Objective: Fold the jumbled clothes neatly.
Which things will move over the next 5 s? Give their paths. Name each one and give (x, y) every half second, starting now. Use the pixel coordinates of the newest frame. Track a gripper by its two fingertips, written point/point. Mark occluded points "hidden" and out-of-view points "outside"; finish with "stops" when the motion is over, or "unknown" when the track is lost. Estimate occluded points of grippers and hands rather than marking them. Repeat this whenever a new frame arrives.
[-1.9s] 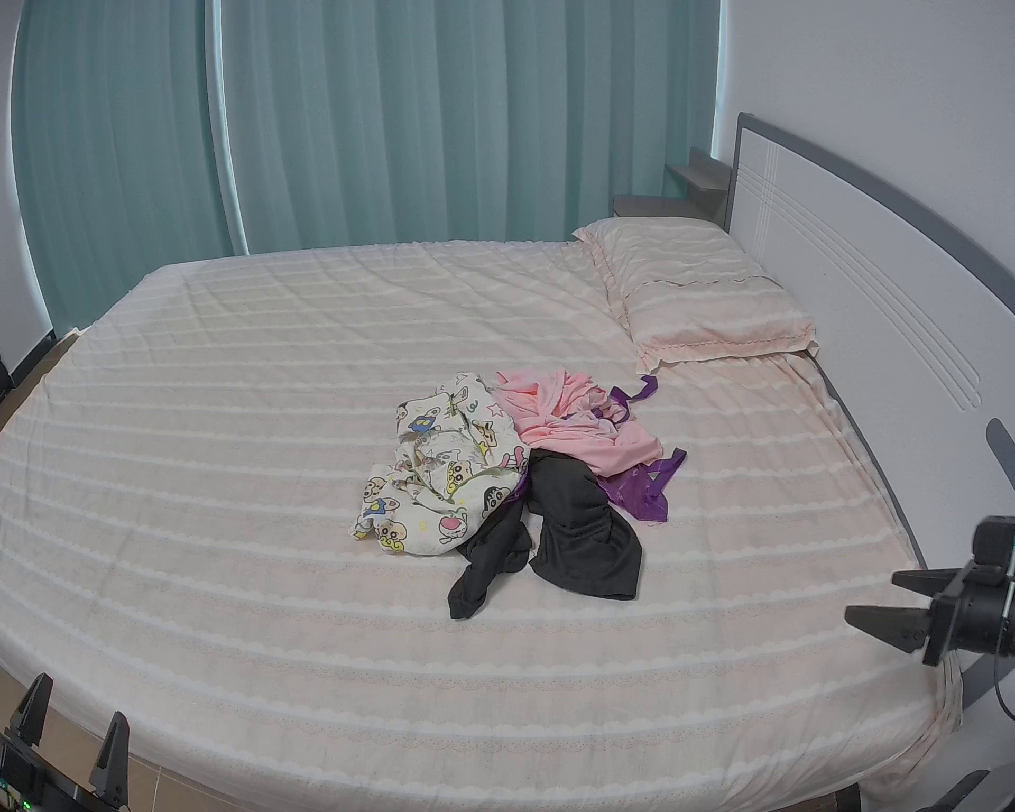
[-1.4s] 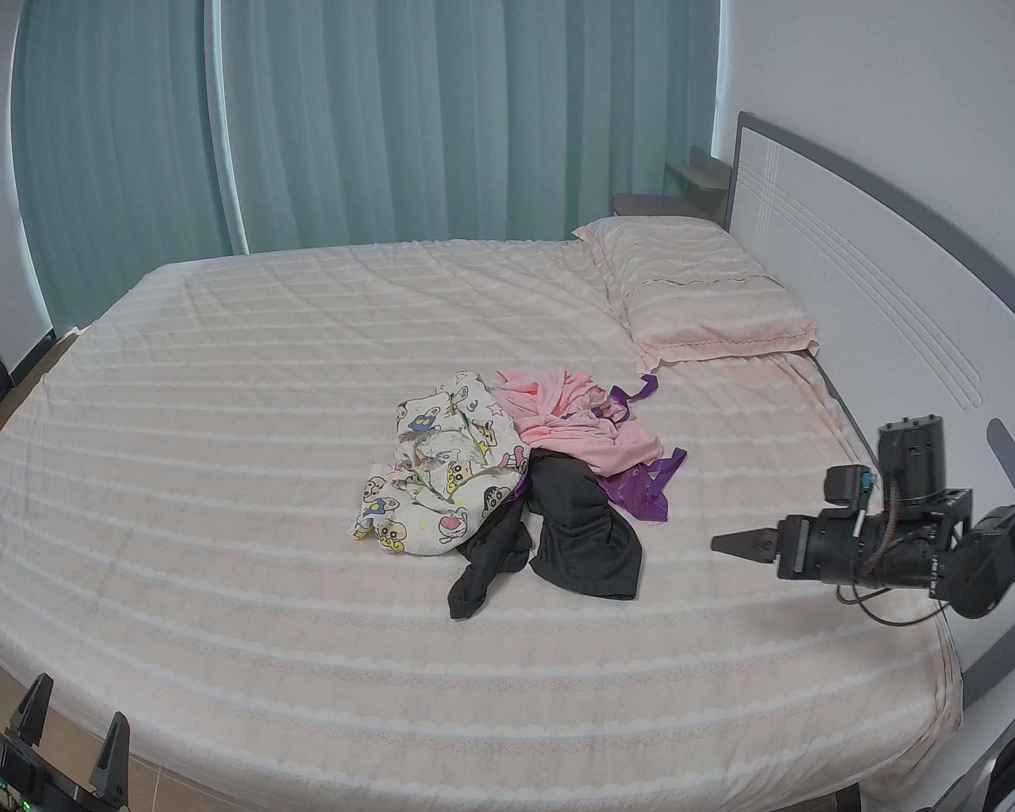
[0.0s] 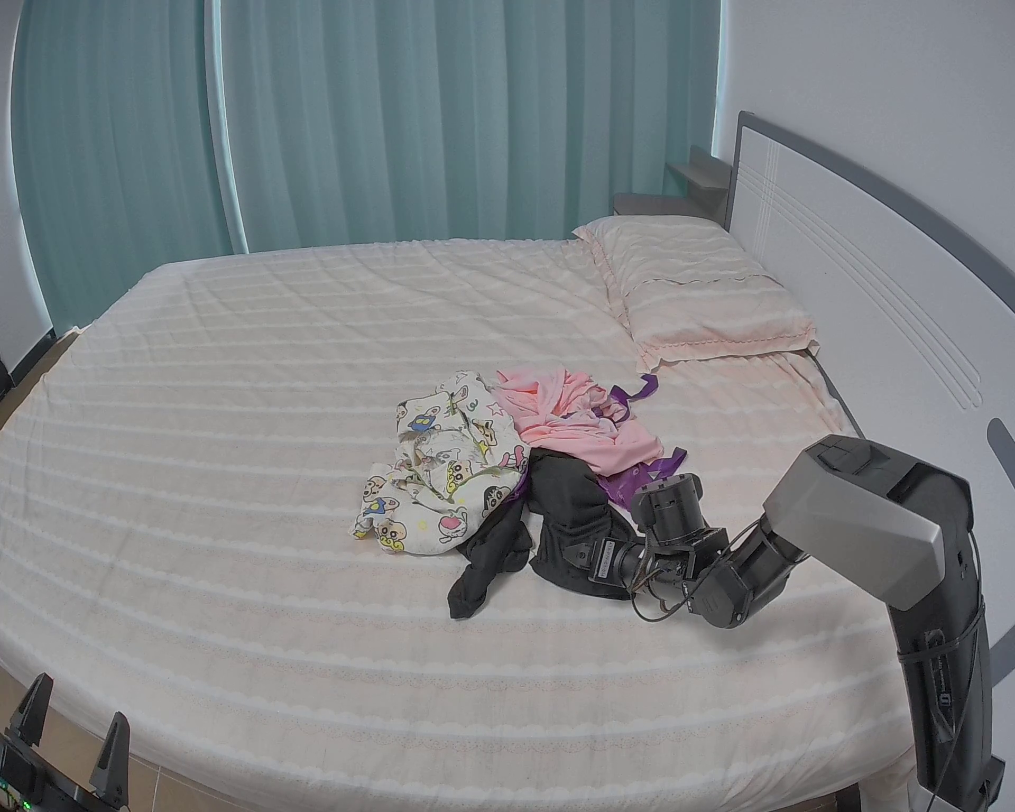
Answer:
black T-shirt: (555, 531) (558, 536) (562, 541) (567, 546) (573, 550) (578, 553) (582, 557) stops
robot's left gripper: (48, 677)/(120, 714) (48, 677)/(119, 714) (30, 655)/(97, 699) (94, 621)/(167, 682) (241, 622)/(314, 669) (342, 603)/(418, 619) (403, 585)/(477, 589) (445, 581)/(515, 585) (471, 589)/(476, 589) (467, 537)/(473, 536) (443, 400)/(449, 397)
robot's right gripper: (572, 549)/(633, 563) (597, 559)/(603, 561) (619, 586)/(623, 587) (643, 574)/(646, 576) (659, 576)/(662, 577) (667, 583)/(670, 584) (675, 587)/(678, 588) (674, 591)/(676, 592) (674, 596)/(677, 597) (666, 570)/(669, 571) (765, 366)/(765, 368)

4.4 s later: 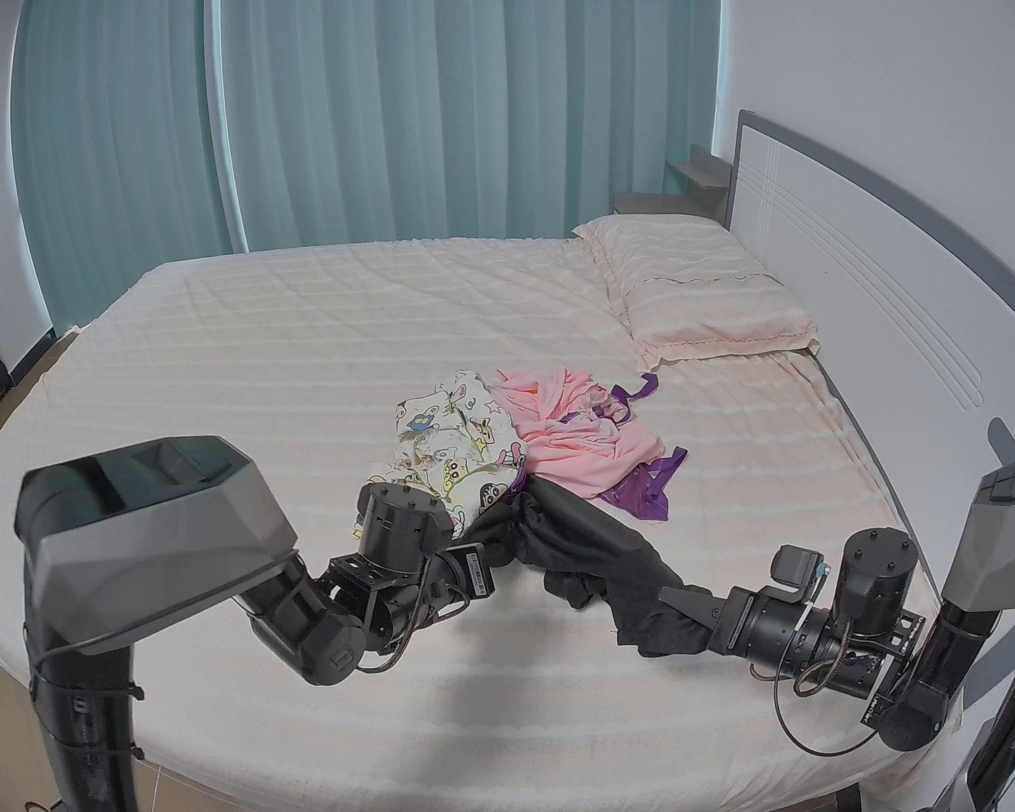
black T-shirt: (580, 560) (584, 559) (588, 566) (593, 586) (595, 578) (591, 574) (580, 574) (579, 573) (587, 565) (588, 570) (589, 575)
robot's left gripper: (466, 557)/(471, 556) (455, 411)/(461, 409) (453, 459)/(459, 456) (466, 526)/(472, 523) (456, 542)/(462, 539) (440, 544)/(446, 541) (422, 524)/(427, 521) (401, 500)/(406, 496) (383, 473)/(388, 469) (372, 461)/(377, 457) (370, 466)/(376, 462)
robot's right gripper: (666, 591)/(669, 592) (745, 381)/(745, 383) (729, 444)/(729, 446) (708, 496)/(709, 497) (708, 498)/(709, 499) (708, 499)/(709, 501) (693, 505)/(694, 506) (687, 478)/(688, 479) (696, 430)/(697, 431) (708, 405)/(709, 406) (724, 409)/(725, 411)

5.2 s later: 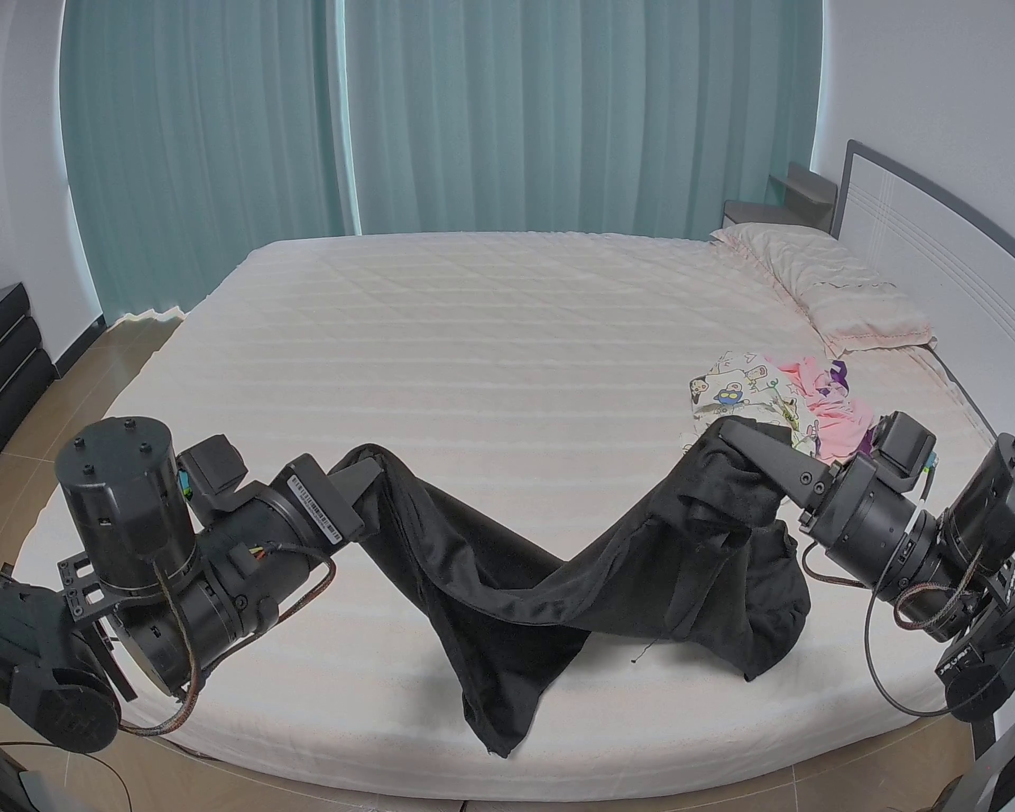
black T-shirt: (590, 577) (597, 561) (598, 536) (575, 493) (548, 497) (553, 518) (551, 564) (549, 602) (545, 618) (539, 621) (536, 622)
robot's left gripper: (370, 473)/(374, 469) (373, 488)/(378, 484) (289, 436)/(293, 431) (224, 374)/(227, 368) (272, 385)/(277, 380) (307, 379)/(312, 374) (339, 424)/(343, 420) (325, 475)/(377, 431) (310, 457)/(360, 416) (304, 456)/(358, 423) (298, 450)/(351, 417)
robot's right gripper: (734, 423)/(735, 425) (777, 438)/(776, 439) (944, 329)/(939, 332) (917, 127)/(914, 133) (774, 213)/(774, 218) (740, 224)/(741, 228) (705, 284)/(706, 287) (662, 347)/(689, 387) (685, 351)/(723, 394) (685, 394)/(728, 430) (682, 433)/(731, 460)

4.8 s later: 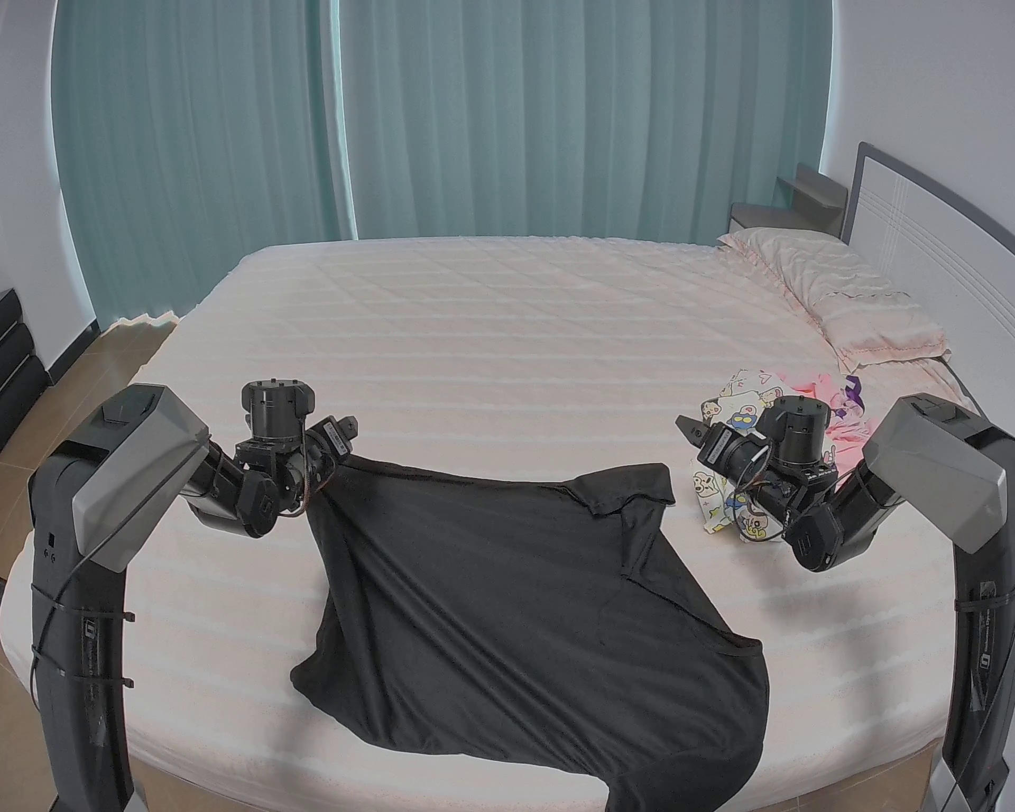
robot's left gripper: (295, 456)/(348, 423) (327, 464)/(373, 420) (330, 446)/(359, 384) (308, 498)/(351, 443) (297, 515)/(342, 460) (287, 554)/(322, 492) (286, 575)/(315, 510) (286, 577)/(316, 512) (288, 583)/(317, 519) (288, 589)/(319, 525) (288, 599)/(317, 536)
robot's right gripper: (682, 419)/(730, 449) (681, 443)/(731, 469) (675, 455)/(726, 480) (671, 463)/(723, 486) (666, 483)/(721, 500) (628, 515)/(689, 523) (591, 544)/(654, 551) (634, 538)/(637, 538) (684, 482)/(687, 483) (680, 472)/(719, 487) (702, 473)/(754, 496)

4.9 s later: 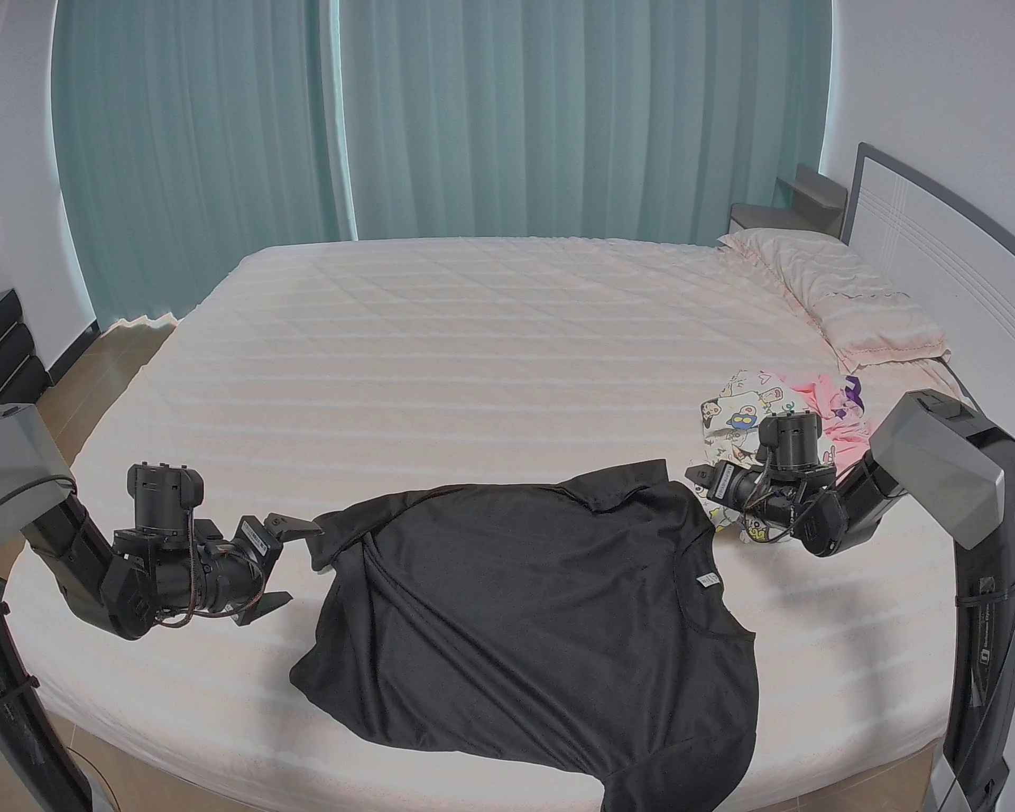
black T-shirt: (539, 623) (538, 614) (536, 604) (536, 589) (536, 580) (535, 580) (528, 584) (515, 592) (511, 595) stops
robot's left gripper: (288, 594)/(318, 531) (287, 608)/(318, 547) (287, 627)/(321, 568) (288, 637)/(331, 585) (305, 635)/(356, 593) (300, 640)/(350, 598) (295, 655)/(298, 654) (264, 702)/(267, 701) (233, 712)/(296, 689) (250, 637)/(293, 582) (265, 610)/(300, 546)
robot's right gripper: (693, 471)/(745, 494) (719, 497)/(769, 525) (745, 538)/(789, 573) (744, 561)/(782, 600) (744, 574)/(782, 612) (741, 577)/(779, 615) (736, 583)/(775, 619) (732, 592)/(772, 626) (731, 592)/(772, 627) (729, 594)/(770, 628) (720, 598)/(762, 631)

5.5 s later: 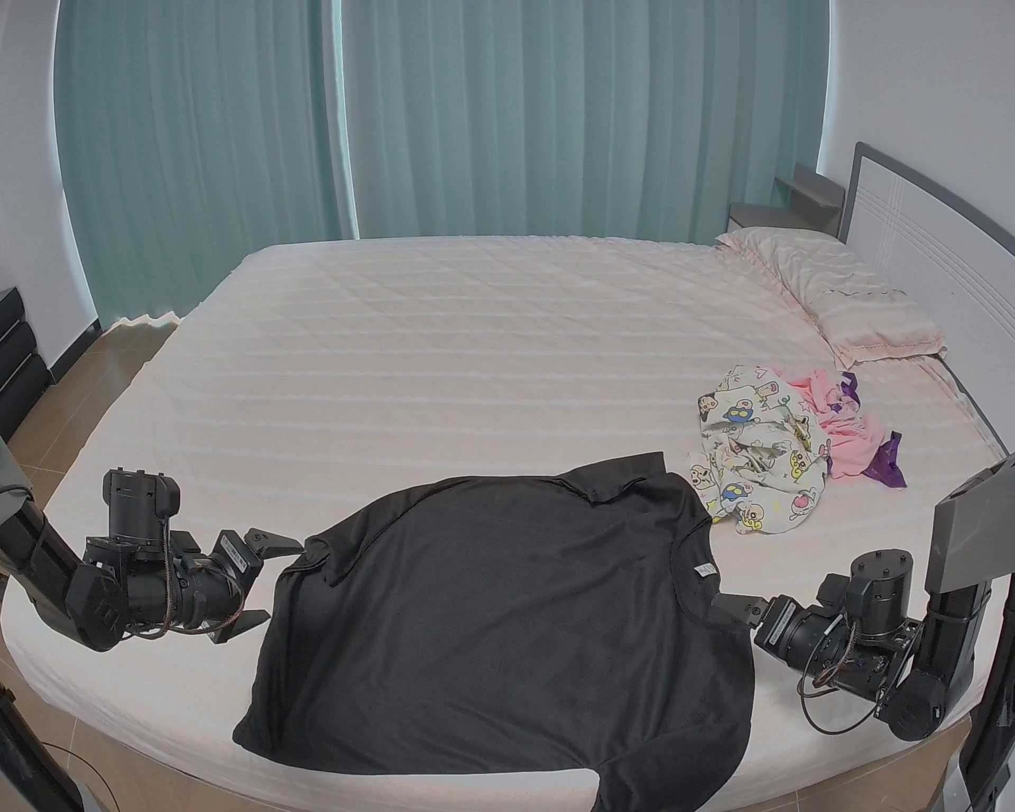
black T-shirt: (509, 631) (521, 640) (543, 649) (552, 667) (553, 671) (553, 671) (556, 669) (551, 664) (543, 658) stops
robot's left gripper: (266, 613)/(299, 549) (261, 610)/(289, 543) (260, 617)/(287, 550) (264, 620)/(293, 555) (295, 603)/(336, 544) (342, 600)/(397, 559) (367, 593)/(377, 588) (305, 524)/(309, 521) (273, 529)/(310, 489) (263, 585)/(301, 535) (258, 680)/(305, 643)

